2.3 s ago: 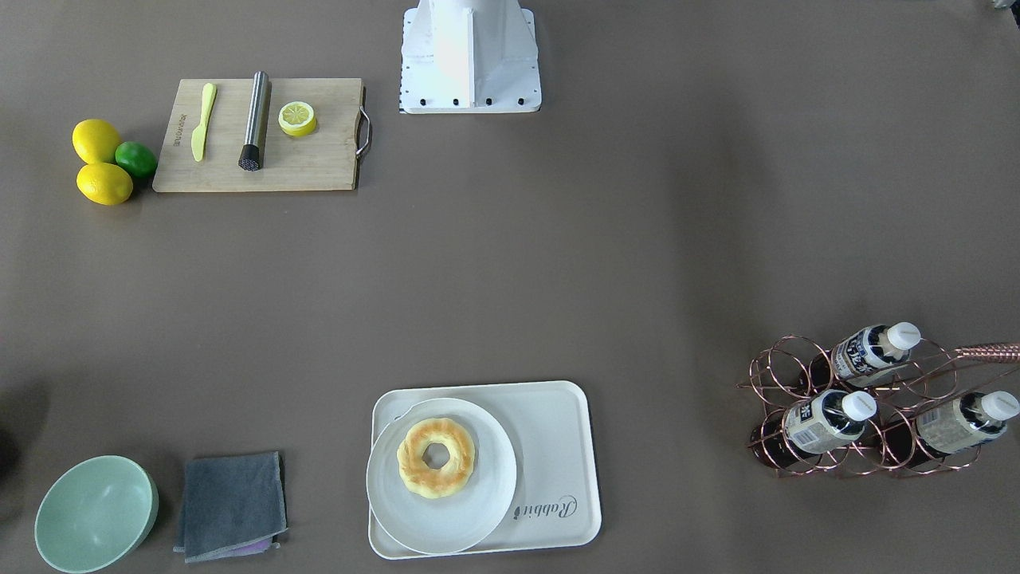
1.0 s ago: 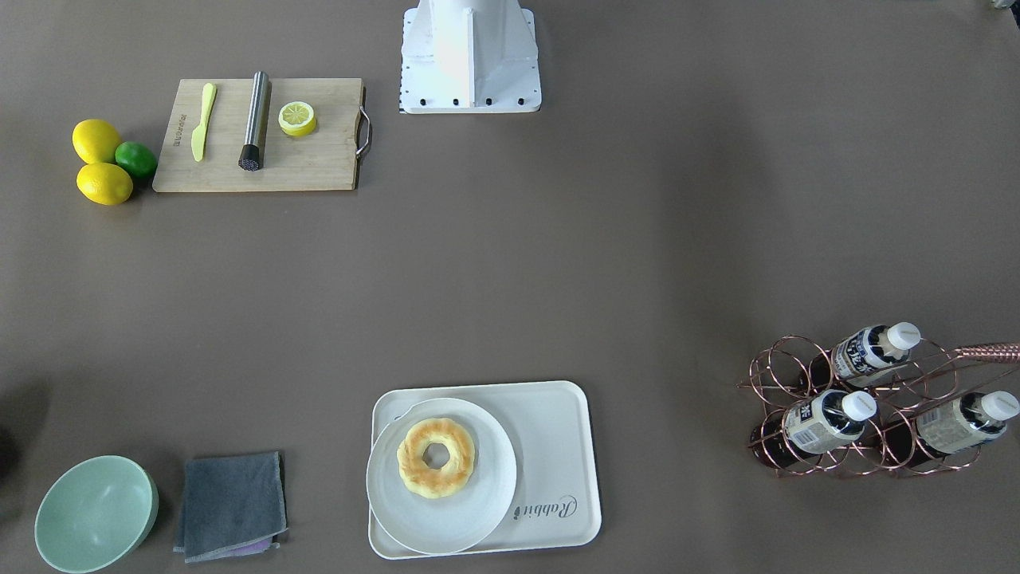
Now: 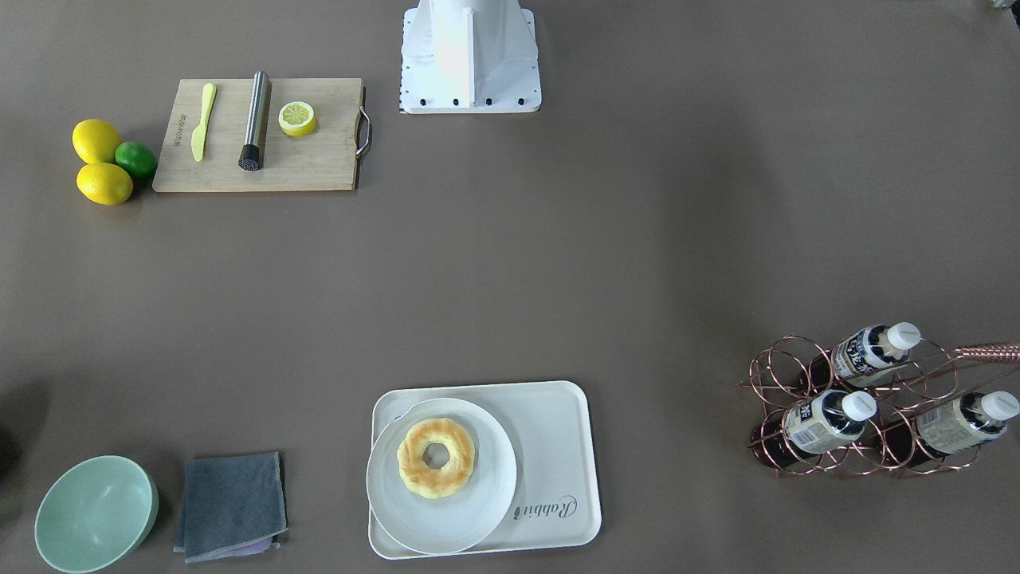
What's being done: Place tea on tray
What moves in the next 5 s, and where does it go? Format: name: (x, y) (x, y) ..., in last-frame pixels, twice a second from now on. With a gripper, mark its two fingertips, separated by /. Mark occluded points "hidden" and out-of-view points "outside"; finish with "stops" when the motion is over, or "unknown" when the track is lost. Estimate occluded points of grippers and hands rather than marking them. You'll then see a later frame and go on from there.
tea bottle with white cap: (861, 356) (861, 356) (861, 356) (861, 356) (861, 356) (861, 356) (861, 356) (861, 356) (868, 353) (878, 349) (913, 324)
robot's left gripper: outside outside outside/(998, 241) (988, 298)/(920, 285) (972, 317)/(901, 308) (941, 329)/(873, 319) (936, 339)/(868, 329) (927, 344)/(873, 336) (910, 344)/(885, 340) (935, 333)/(908, 328) (1008, 297)/(976, 291)

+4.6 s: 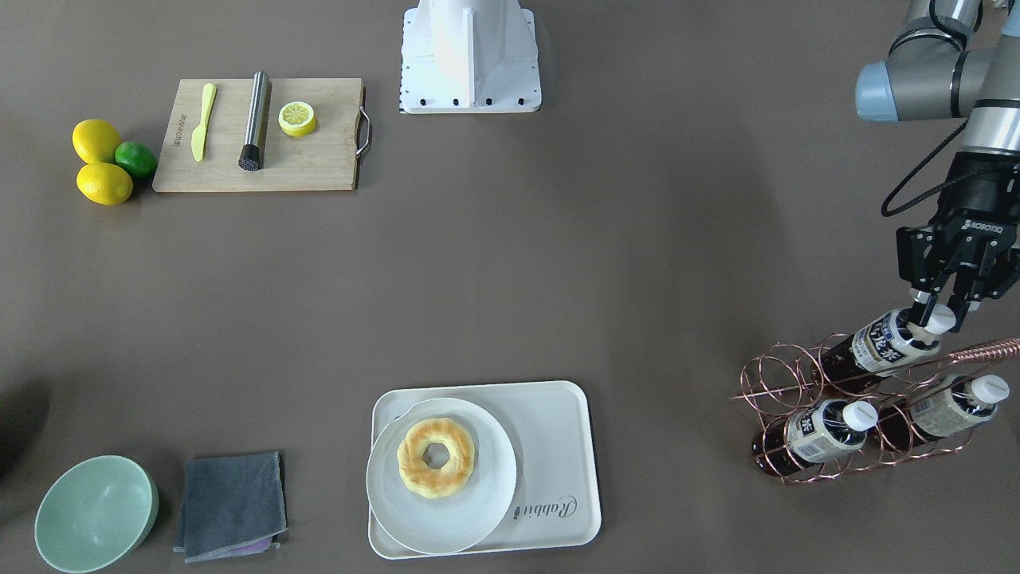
tea bottle with white cap: (881, 348) (925, 315) (800, 288) (659, 262) (564, 246) (525, 243) (486, 241) (488, 252) (492, 256) (498, 258) (502, 260)
robot's left gripper: (954, 328)/(927, 323) (1018, 279)/(985, 273) (899, 253)/(868, 245) (698, 243)/(671, 234) (548, 208)/(524, 201) (506, 211)/(482, 204) (496, 212)/(472, 206) (499, 221)/(475, 216) (500, 222)/(474, 216) (528, 204)/(461, 186) (623, 214)/(553, 189)
robot's right gripper: outside outside outside outside (22, 254)/outside (91, 251)/(10, 296) (99, 251)/(18, 296) (104, 251)/(24, 296) (106, 251)/(27, 296) (125, 254)/(46, 301) (241, 250)/(166, 296)

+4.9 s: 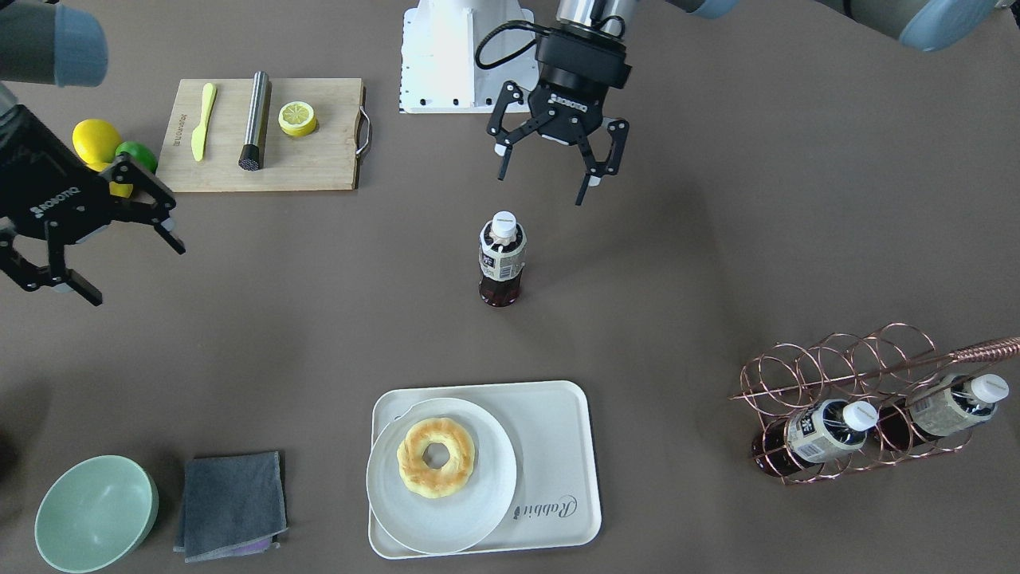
tea bottle with white cap: (502, 260) (502, 260) (502, 260) (502, 260) (502, 260) (502, 260) (503, 259) (504, 257) (507, 270) (511, 307) (519, 344)
robot's left gripper: (597, 208)/(526, 184) (789, 237)/(717, 217) (954, 234)/(878, 217) (992, 232)/(921, 215) (1010, 234)/(947, 219) outside/(988, 232) outside/(993, 234) outside/(994, 235) outside/(994, 235) outside/(990, 230) outside/(1001, 217)
robot's right gripper: (209, 252)/(133, 299) (394, 218)/(325, 261) (497, 184)/(435, 222) (523, 187)/(464, 219) (526, 196)/(467, 224) (536, 214)/(478, 240) (540, 232)/(489, 257) (531, 239)/(502, 253) (531, 239)/(509, 250) (525, 274)/(500, 285) (558, 342)/(531, 353)

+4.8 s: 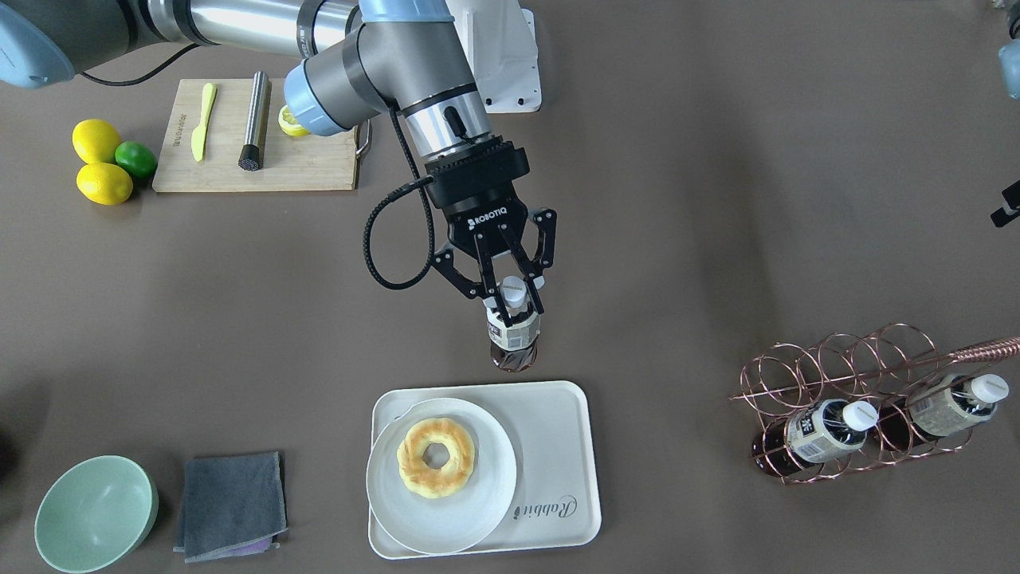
tea bottle with white cap: (513, 327) (526, 365) (539, 404) (548, 432) stops
robot's left gripper: outside/(995, 222) outside/(1009, 214) outside/(1015, 215) outside/(1016, 218) outside/(1016, 218) outside/(1015, 217) outside/(1018, 212) outside outside outside outside/(1018, 195)
robot's right gripper: (536, 311)/(510, 322) (582, 381)/(554, 391) (590, 432)/(562, 441) (584, 442)/(557, 451) (588, 438)/(552, 450) (615, 414)/(537, 442) (522, 365)/(447, 389) (280, 304)/(206, 306) (30, 260)/outside outside outside

